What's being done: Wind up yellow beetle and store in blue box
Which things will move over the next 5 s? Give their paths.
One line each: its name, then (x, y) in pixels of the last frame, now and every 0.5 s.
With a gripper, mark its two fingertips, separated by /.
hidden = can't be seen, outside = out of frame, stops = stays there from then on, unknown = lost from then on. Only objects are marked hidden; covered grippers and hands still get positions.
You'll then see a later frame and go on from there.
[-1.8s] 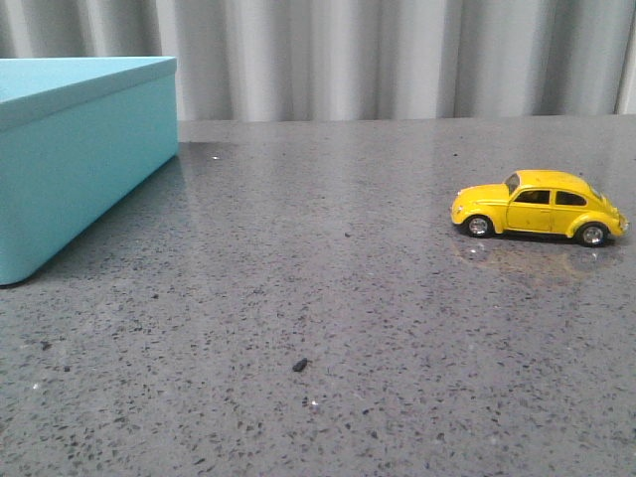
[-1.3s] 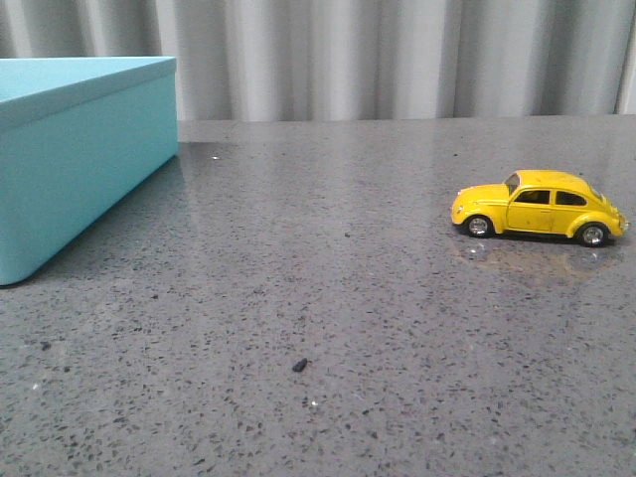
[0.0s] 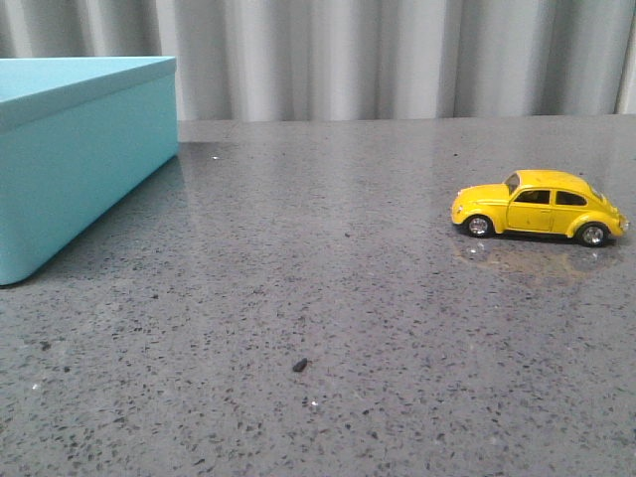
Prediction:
yellow toy beetle car: (539, 207) (539, 207) (539, 207) (539, 207) (539, 207) (539, 207) (537, 206) (533, 205) (614, 208) (629, 203) (455, 199)
robot's right gripper: outside outside outside outside outside (542, 154)/(543, 154) (531, 188)/(532, 188) (531, 193)/(532, 193) (605, 202)/(606, 202) (601, 24)/(602, 23) outside

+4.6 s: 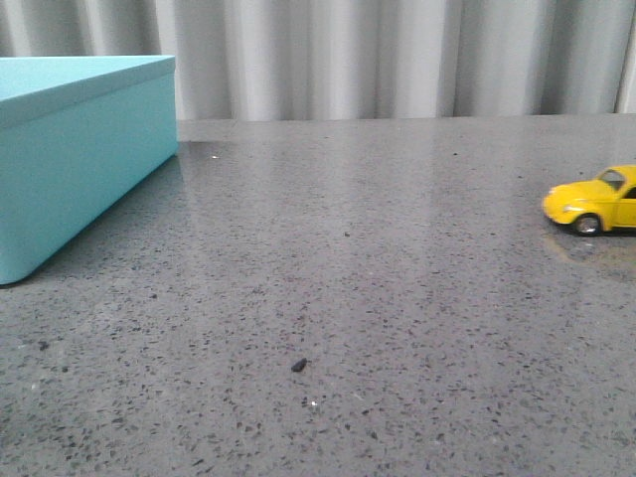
yellow toy beetle car: (628, 202) (420, 199) (246, 197) (177, 196) (177, 196) (134, 158) (63, 94) (8, 91) hidden hidden hidden
robot's left gripper: outside outside outside (180, 132)/(174, 160) (205, 219)/(199, 256) (232, 188)/(233, 206) outside/(140, 8) (26, 137)/(45, 139) (4, 183)/(33, 187) (23, 29)/(43, 20) outside

